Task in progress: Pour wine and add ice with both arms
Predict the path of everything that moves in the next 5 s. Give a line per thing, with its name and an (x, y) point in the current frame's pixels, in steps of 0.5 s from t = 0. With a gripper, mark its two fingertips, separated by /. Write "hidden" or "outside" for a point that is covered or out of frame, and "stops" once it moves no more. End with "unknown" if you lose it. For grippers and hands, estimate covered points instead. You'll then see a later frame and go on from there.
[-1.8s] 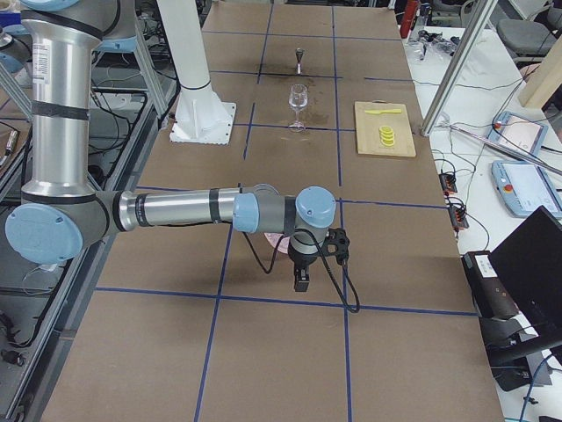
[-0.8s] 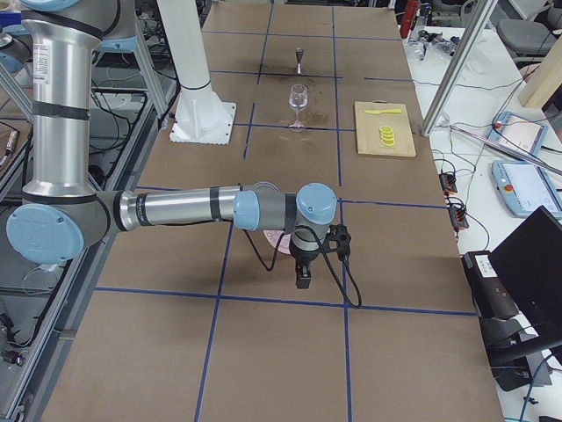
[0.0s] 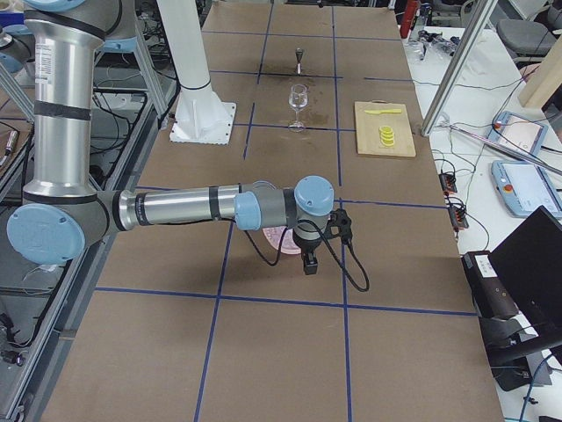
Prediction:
robot's left gripper: (326, 4)/(319, 10) (324, 21)/(316, 27) (313, 34)/(308, 39) (303, 38)/(298, 45) (296, 43)/(292, 51) (295, 48)/(291, 56) (295, 53)/(291, 62) (295, 60)/(292, 68) (297, 61)/(293, 69) stops
robot's right gripper: (301, 240)/(307, 269) (302, 232)/(308, 260) (304, 230)/(311, 257) stops

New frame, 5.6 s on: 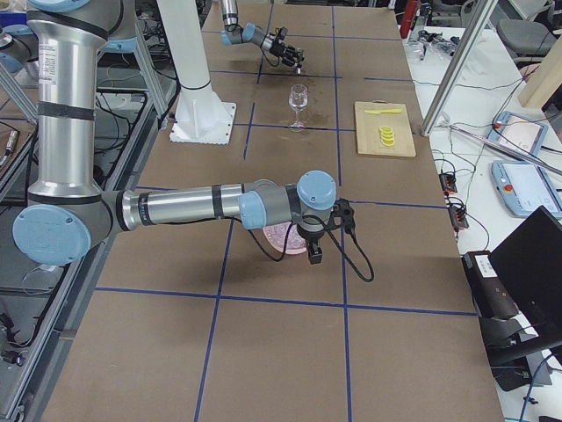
steel jigger: (299, 61) (299, 60) (299, 59) (301, 57) (303, 55) (304, 53) (304, 51) (304, 49) (304, 55) (303, 61) (302, 64)
robot's left gripper: (302, 62)/(300, 68) (303, 62)/(301, 68) (303, 64)/(302, 66) (304, 63)/(303, 65) (306, 61)/(306, 63) (308, 58)/(307, 60) (309, 55)/(308, 57) (309, 54)/(308, 56) (309, 61)/(307, 64) (311, 70)/(308, 74) (312, 73)/(309, 77)

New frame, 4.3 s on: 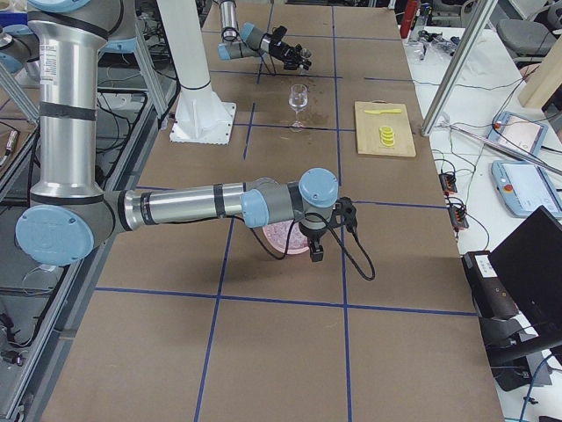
steel jigger: (304, 60) (302, 63) (301, 66) (300, 69) (299, 71) (299, 72) (301, 71) stops
robot's left gripper: (310, 67)/(308, 70) (311, 74)/(309, 78) (312, 72)/(309, 76) (308, 78)/(305, 82) (305, 81)/(302, 85) (307, 81)/(304, 85) (309, 79)/(305, 83) stops

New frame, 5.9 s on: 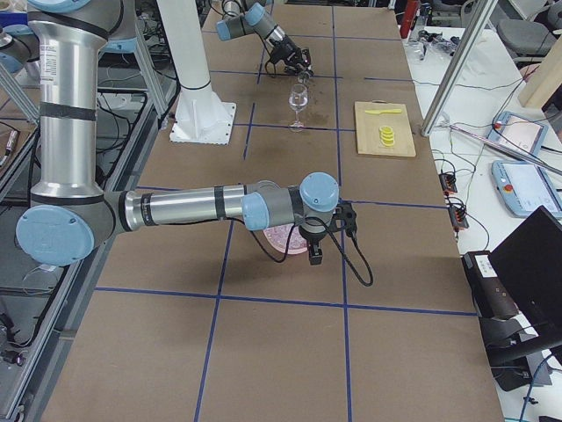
steel jigger: (304, 73) (306, 68) (306, 60) (305, 49) (305, 39) (301, 42) (297, 49) (294, 53) stops
robot's left gripper: (312, 77)/(308, 80) (313, 73)/(310, 76) (314, 67)/(311, 71) (313, 51)/(311, 55) (309, 43)/(308, 46) (305, 49)/(304, 51) (299, 58)/(298, 60) stops

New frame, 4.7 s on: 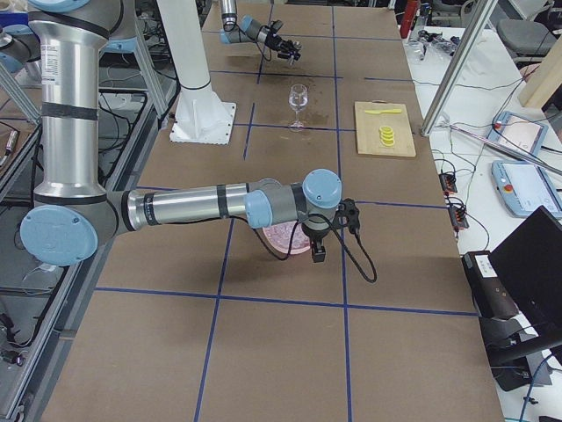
robot's left gripper: (299, 59)/(297, 61) (298, 59)/(296, 62) (298, 59)/(296, 62) (298, 59)/(296, 62) (298, 59)/(295, 63) (297, 61)/(295, 64) (296, 63)/(294, 66) (296, 61)/(292, 66) (294, 59)/(286, 66) (286, 58)/(276, 65) (284, 50)/(272, 58)

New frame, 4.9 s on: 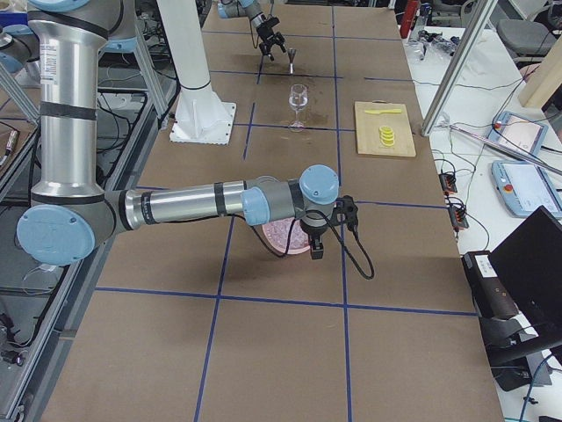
clear ice cube: (283, 235) (283, 235) (283, 235) (283, 235) (283, 235) (283, 235) (289, 220) (298, 199) (303, 176) (295, 140) (286, 104)
robot's left gripper: (283, 53)/(272, 61) (292, 40)/(281, 49) (299, 33)/(288, 40) (306, 24)/(299, 30) (307, 23)/(300, 29) (307, 23)/(300, 29) (306, 22)/(300, 29) (306, 22)/(299, 28) (308, 23)/(301, 29) (313, 30)/(308, 34) (316, 32)/(312, 36)
robot's right gripper: (309, 225)/(314, 253) (307, 223)/(312, 251) (299, 212)/(301, 239) (295, 209)/(292, 233) (290, 215)/(286, 235) (289, 218)/(285, 236) (289, 225)/(287, 232) (294, 207)/(293, 214) (314, 164)/(312, 171) (309, 114)/(307, 120) (287, 92)/(285, 98)

